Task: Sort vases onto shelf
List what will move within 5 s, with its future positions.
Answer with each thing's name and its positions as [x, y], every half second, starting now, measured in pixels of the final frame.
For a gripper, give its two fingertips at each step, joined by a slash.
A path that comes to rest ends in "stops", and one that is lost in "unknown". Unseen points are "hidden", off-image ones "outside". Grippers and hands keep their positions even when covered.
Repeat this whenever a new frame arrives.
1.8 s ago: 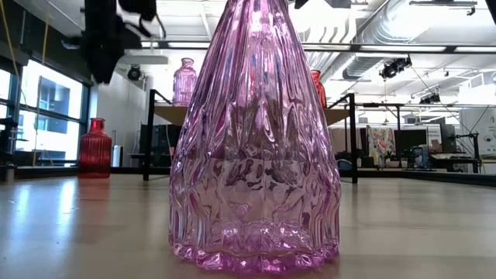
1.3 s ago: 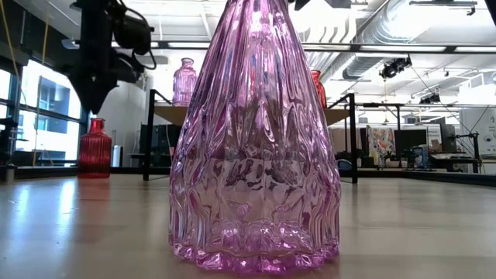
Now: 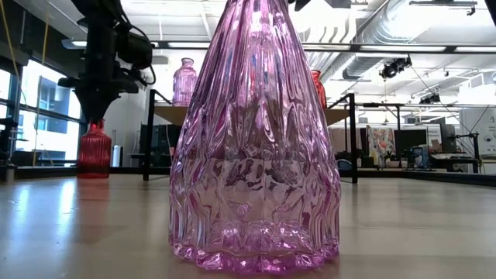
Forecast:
red ribbed glass bottle vase: [95, 150] [93, 150] [89, 138] [88, 121] [96, 104] [97, 94] [110, 82] [125, 69] [144, 54] [172, 34] [181, 36]
robot's left gripper: [94, 124]/[98, 124] [94, 124]/[94, 124] [91, 111]/[92, 111] [77, 94]/[78, 93] [81, 79]/[81, 78] [86, 69]/[87, 68] [102, 50]/[102, 49] [111, 34]/[112, 32] [127, 32]/[127, 30] [143, 19]/[144, 17] [155, 20]/[155, 18]
robot's right gripper: [294, 5]/[298, 11] [293, 5]/[297, 11] [290, 6]/[295, 11] [290, 2]/[295, 8] outside outside outside outside outside outside outside/[169, 12]

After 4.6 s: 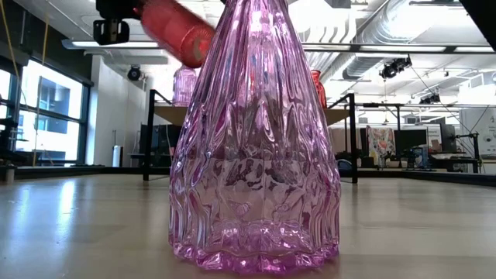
red ribbed glass bottle vase: [177, 30] [181, 37] [185, 44] [185, 49] [184, 52] [189, 56] [211, 28] hidden hidden hidden [359, 6]
robot's left gripper: [147, 18]/[147, 15] [156, 22]/[156, 20] [160, 26]/[161, 23] [159, 28]/[159, 26] [157, 32]/[158, 26] [155, 25]/[157, 9] [146, 8]/outside [142, 2]/outside [147, 10]/outside [151, 16]/[153, 1] [152, 18]/[155, 4]
robot's right gripper: outside [155, 4]/[167, 18] [158, 14]/[170, 26] [160, 23]/[166, 29] [159, 24]/[165, 30] [163, 29]/[169, 35] [187, 12]/[192, 19] outside outside outside outside

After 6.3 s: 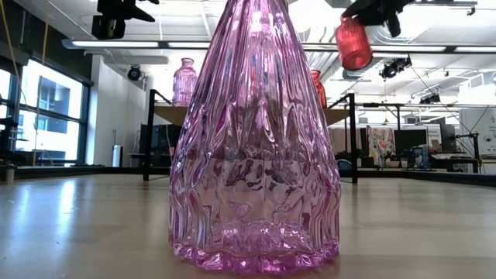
red ribbed glass bottle vase: [353, 42] [342, 55] [335, 65] [330, 72] [327, 77] [328, 78] [325, 83] stops
robot's left gripper: [153, 20]/[156, 5] [153, 20]/[156, 6] [153, 20]/[156, 6] [158, 27]/[161, 15] stops
robot's right gripper: [343, 18]/[345, 22] [331, 17]/[331, 22] [333, 35]/[334, 38] [323, 39]/[325, 41] [322, 48]/[324, 50] [324, 49]/[326, 51] [317, 56]/[320, 58] [318, 59]/[321, 61] [317, 59]/[321, 62] [317, 59]/[321, 62] [316, 63]/[322, 68]

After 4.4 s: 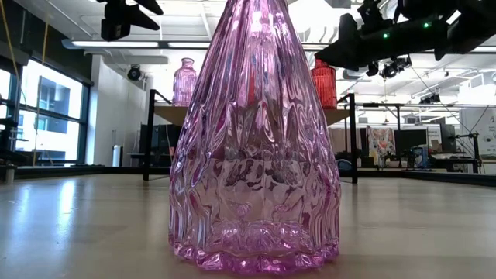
robot's right gripper: [317, 59]/[321, 62] [316, 63]/[322, 67] [316, 58]/[322, 63] [321, 45]/[327, 51] [335, 27]/[339, 35] [369, 38]/[368, 52] [474, 15]/[481, 38] outside outside outside outside

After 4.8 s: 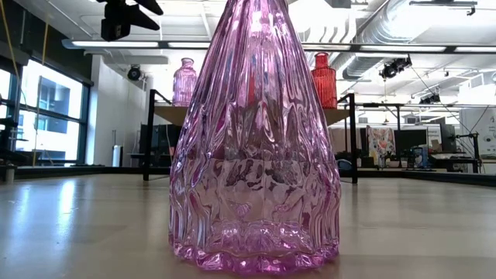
clear glass vase: hidden hidden [441, 91] [315, 51] [285, 37] [285, 37] [291, 42] [278, 44] [260, 45] [242, 42] [236, 41]
robot's left gripper: [158, 28]/[161, 16] [158, 28]/[160, 16] [158, 28]/[160, 16] [158, 28]/[161, 16] [158, 28]/[161, 16] [158, 28]/[161, 16] [162, 37]/[165, 28] [160, 46]/[169, 23] [163, 44]/[170, 20] [175, 56]/[185, 32] [202, 51]/[209, 18]
robot's right gripper: outside outside [456, 65]/[456, 65] [338, 45]/[338, 45] [309, 34]/[309, 34] [310, 34]/[310, 35] [314, 38]/[314, 38] [309, 50]/[309, 51] [286, 41]/[286, 41] [262, 35]/[262, 35] [269, 45]/[269, 45]

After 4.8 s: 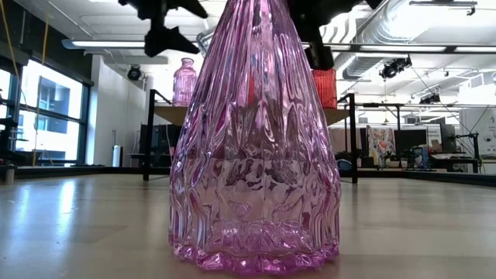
clear glass vase: [239, 41] [233, 40] [227, 39] [220, 29] [211, 16] [201, 18] [199, 20] [199, 20] [200, 20] [199, 20] [207, 18]
robot's left gripper: [198, 51]/[204, 19] [202, 60]/[213, 25] [218, 31]/outside [220, 19]/outside [218, 19]/outside [212, 27]/outside [212, 27]/outside [213, 27]/outside [214, 26]/outside [213, 27]/outside [221, 29]/outside
robot's right gripper: [263, 39]/[263, 39] [274, 49]/[274, 49] [270, 47]/[270, 48] [257, 26]/[258, 27] [251, 9]/[251, 9] [230, 2]/[230, 2] [229, 5]/[229, 5] [226, 2]/[228, 7] outside/[231, 13] outside outside

